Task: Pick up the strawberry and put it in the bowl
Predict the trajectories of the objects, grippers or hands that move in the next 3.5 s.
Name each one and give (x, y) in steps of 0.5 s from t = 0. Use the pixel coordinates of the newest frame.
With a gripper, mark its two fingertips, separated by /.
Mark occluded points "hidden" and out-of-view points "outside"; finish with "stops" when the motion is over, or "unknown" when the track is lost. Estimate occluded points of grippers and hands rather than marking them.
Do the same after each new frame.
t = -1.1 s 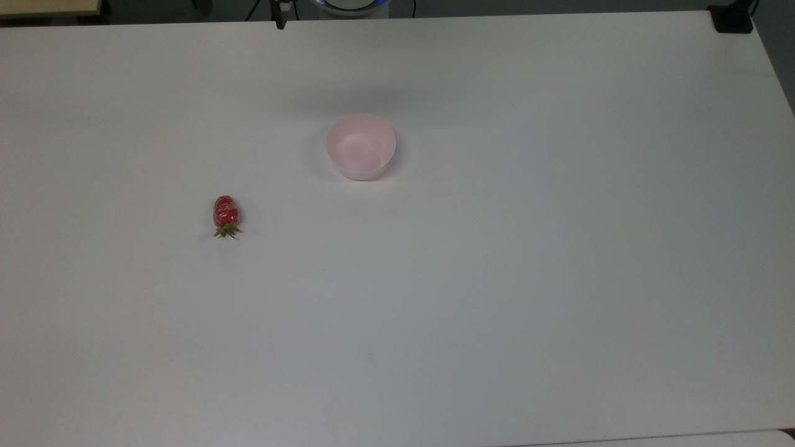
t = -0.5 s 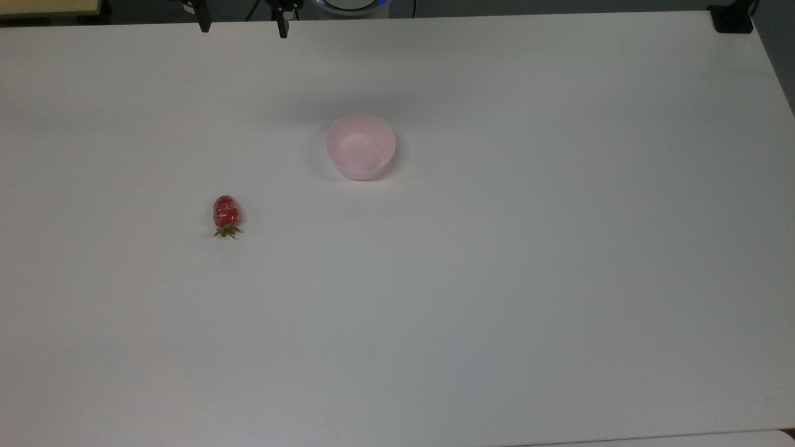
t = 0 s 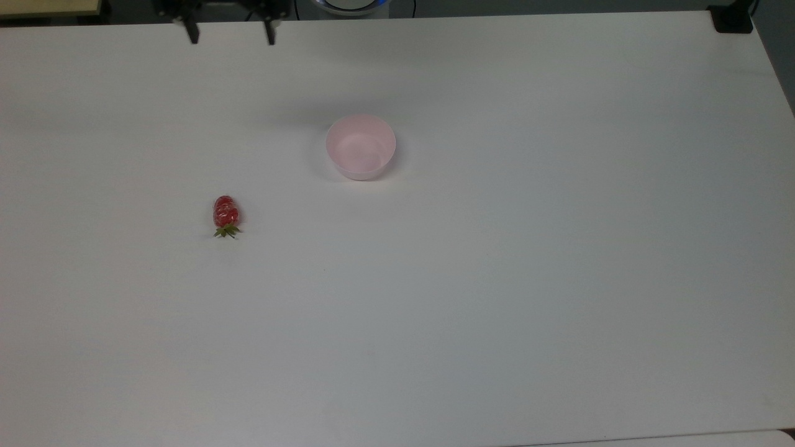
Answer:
red strawberry: (226, 216) (226, 216) (226, 216) (228, 218) (258, 203) (322, 168) (356, 144) (349, 145)
black robot gripper: (195, 43)/(272, 45) (161, 109)/(230, 113) (180, 188)/(241, 191) (204, 221)/(249, 224) (246, 212)/(271, 213) (309, 178)/(335, 176) (341, 152)/(367, 150) (329, 142)/(372, 139)

